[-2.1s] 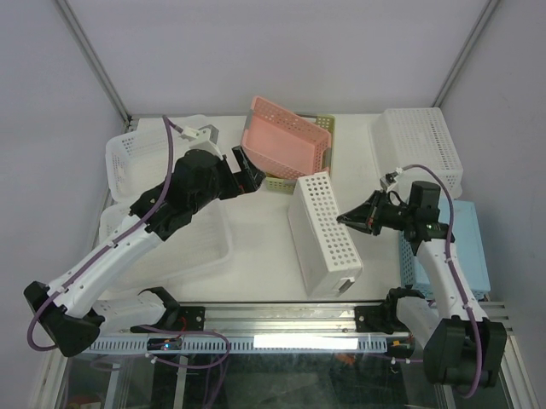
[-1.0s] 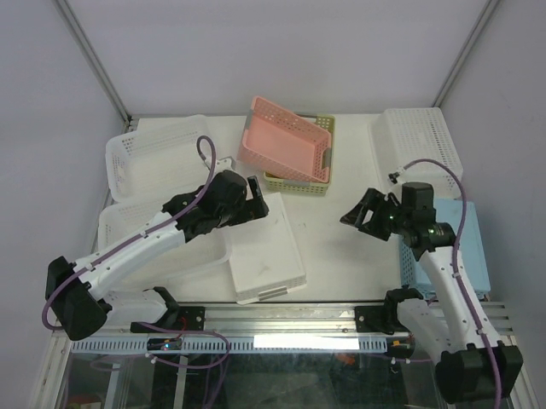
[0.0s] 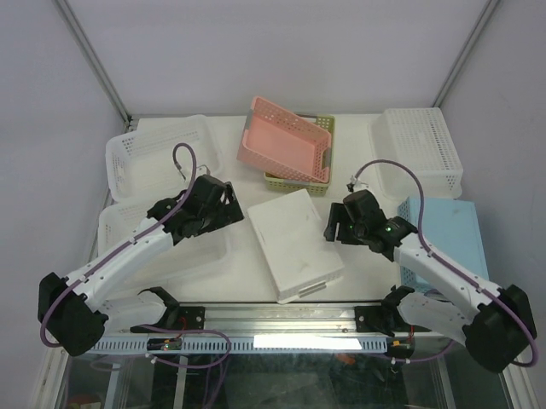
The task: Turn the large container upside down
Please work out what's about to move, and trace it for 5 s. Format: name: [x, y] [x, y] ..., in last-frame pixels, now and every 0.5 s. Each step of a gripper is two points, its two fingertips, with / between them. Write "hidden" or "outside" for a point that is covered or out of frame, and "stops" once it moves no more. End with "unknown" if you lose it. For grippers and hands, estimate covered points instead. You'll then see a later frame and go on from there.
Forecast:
small white basket: [295, 245] [304, 245] [320, 244] [359, 251] [364, 247] stops
pink basket: [285, 141] [285, 141] [285, 141] [285, 141] [285, 141] [285, 141] [285, 141] [286, 130] [289, 113] [282, 179] [281, 225]
green basket: [300, 154] [300, 154] [300, 154] [300, 154] [300, 154] [300, 154] [300, 154] [303, 157] [311, 163] [311, 160] [311, 158]
robot's left gripper: [212, 225]/[240, 214] [247, 224]/[277, 215] [281, 227]/[309, 221] [335, 217]/[361, 216] [313, 220]/[339, 220] [276, 201]/[304, 200] [221, 182]/[251, 175] [218, 190]/[247, 182] [219, 193]/[248, 184] [195, 186]/[221, 173] [196, 187]/[223, 173]
robot's right gripper: [324, 234]/[344, 235] [330, 208]/[355, 211] [345, 201]/[372, 204] [369, 194]/[398, 201] [359, 189]/[391, 195] [334, 172]/[364, 177] [283, 175]/[300, 163] [283, 169]/[284, 168] [289, 125]/[289, 125] [288, 185]/[288, 185] [285, 209]/[285, 209]

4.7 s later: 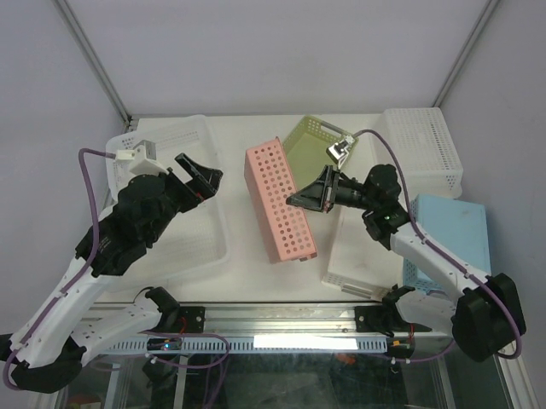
pink basket: [280, 200] [282, 237] [295, 233] [298, 232] [286, 227] [262, 229] [274, 234] [281, 245] stops
robot's left gripper: [194, 186]/[220, 171] [198, 187]/[225, 173] [207, 189]/[235, 176] [214, 190]/[242, 177] [216, 189]/[243, 177] [216, 183]/[244, 172] [224, 185]/[252, 175] [233, 186]/[261, 178] [242, 205]/[270, 198] [241, 216]/[270, 209] [240, 221]/[268, 214]
robot's right gripper: [287, 200]/[287, 200] [287, 217]/[287, 217] [300, 218]/[304, 223] [302, 217]/[302, 217] [293, 213]/[293, 213] [273, 204]/[273, 204] [296, 216]/[301, 223] [308, 223]/[323, 231] [305, 168]/[326, 173] [281, 136]/[300, 144] [281, 144]/[283, 145]

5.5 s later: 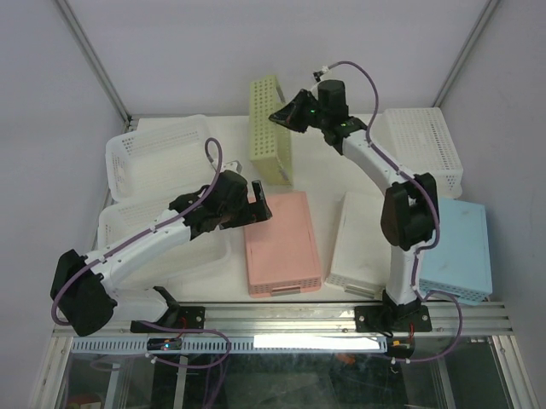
green basket: [270, 130] [276, 137] [283, 143] [299, 152] [308, 157] [314, 157] [332, 158] [333, 157] [342, 154] [346, 153] [347, 153]
robot's left gripper: [242, 221]/[270, 214] [243, 219]/[271, 213] [243, 220]/[271, 213] [243, 219]/[271, 212] [241, 215]/[269, 208] [240, 215]/[268, 208] [241, 214]/[269, 207] [242, 215]/[271, 208] [248, 228]/[279, 224] [249, 232]/[279, 228] [254, 234]/[284, 230]
robot's right gripper: [272, 117]/[272, 117] [284, 124]/[284, 124] [306, 132]/[306, 132] [329, 136]/[341, 148] [294, 139]/[311, 142] [325, 143]/[340, 148] [337, 142]/[353, 146] [289, 144]/[295, 144] [309, 153]/[313, 153] [314, 140]/[320, 140] [309, 206]/[325, 205]

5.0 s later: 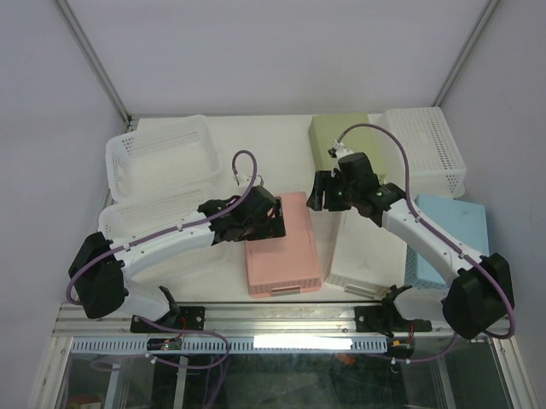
pink basket: [282, 245] [281, 244] [278, 236] [274, 210] [274, 187] [274, 187] [273, 182] [271, 157] [272, 143] stops
large translucent white basket: [165, 238] [165, 238] [165, 238] [165, 238] [165, 238] [165, 238] [165, 238] [165, 238] [166, 238] [210, 228] [254, 218]
robot's left gripper: [253, 234]/[283, 231] [257, 227]/[286, 223] [261, 204]/[290, 202] [259, 171]/[289, 170] [251, 158]/[283, 158] [237, 176]/[268, 174] [231, 170]/[263, 164] [212, 172]/[244, 163] [198, 204]/[230, 194] [215, 219]/[229, 215] [243, 207]/[248, 206]
robot's right gripper: [308, 202]/[324, 202] [305, 230]/[318, 229] [304, 223]/[308, 223] [304, 186]/[307, 187] [309, 154]/[321, 158] [295, 215]/[301, 215] [262, 234]/[266, 234] [257, 177]/[261, 178] [264, 169]/[278, 171] [305, 165]/[326, 168] [347, 155]/[371, 161]

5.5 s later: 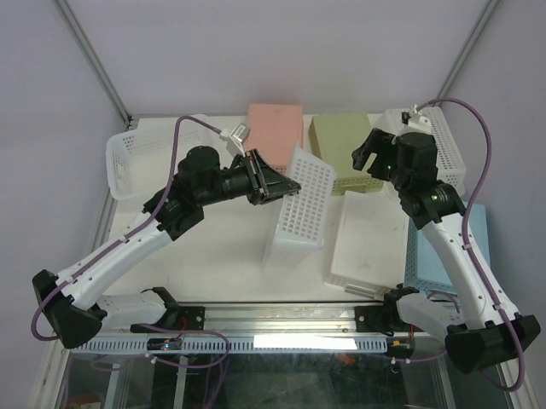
large translucent white basket: [299, 209] [297, 216] [285, 219] [269, 218] [253, 217] [245, 220] [242, 219] [239, 217] [240, 216] [242, 214] [253, 209]
robot's left gripper: [297, 187]/[299, 185] [289, 193]/[289, 191] [255, 201]/[253, 194] [222, 210]/[240, 190] [213, 207]/[233, 186] [213, 202]/[236, 191] [213, 190]/[238, 183] [202, 186]/[230, 177] [201, 185]/[229, 177] [211, 186]/[236, 177] [228, 185]/[250, 177]
robot's right gripper: [356, 152]/[381, 159] [357, 152]/[382, 159] [355, 152]/[380, 159] [352, 154]/[377, 161] [347, 156]/[371, 161] [281, 199]/[296, 195] [291, 205]/[309, 205] [279, 199]/[290, 197] [261, 214]/[268, 200] [236, 206]/[253, 194] [242, 191]/[263, 184]

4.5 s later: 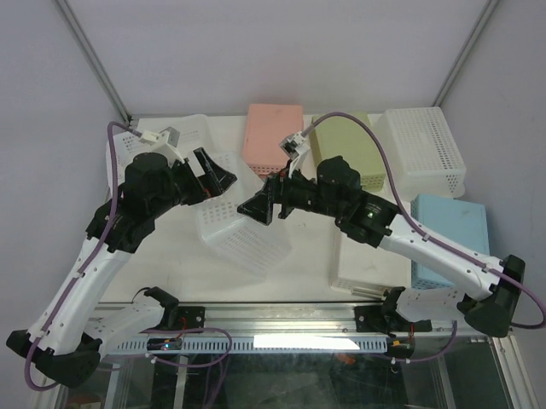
large translucent white basket: [241, 215] [252, 209] [260, 204] [260, 203] [263, 239] [263, 241] [262, 241] [265, 238] [271, 232] stops
robot's left gripper: [208, 185]/[235, 176] [227, 185]/[249, 177] [227, 185]/[247, 177] [203, 198]/[228, 187] [163, 184]/[188, 169] [196, 206]/[222, 192] [209, 217]/[235, 204] [220, 229]/[244, 218] [234, 237]/[254, 227] [196, 154]/[225, 141] [205, 152]/[226, 145]
robot's right gripper: [238, 207]/[254, 195] [240, 191]/[262, 185] [255, 190]/[276, 187] [260, 187]/[279, 185] [249, 217]/[266, 213] [271, 203]/[292, 201] [296, 220]/[318, 221] [295, 220]/[313, 223] [290, 199]/[310, 202] [315, 176]/[339, 180] [325, 186]/[351, 191]

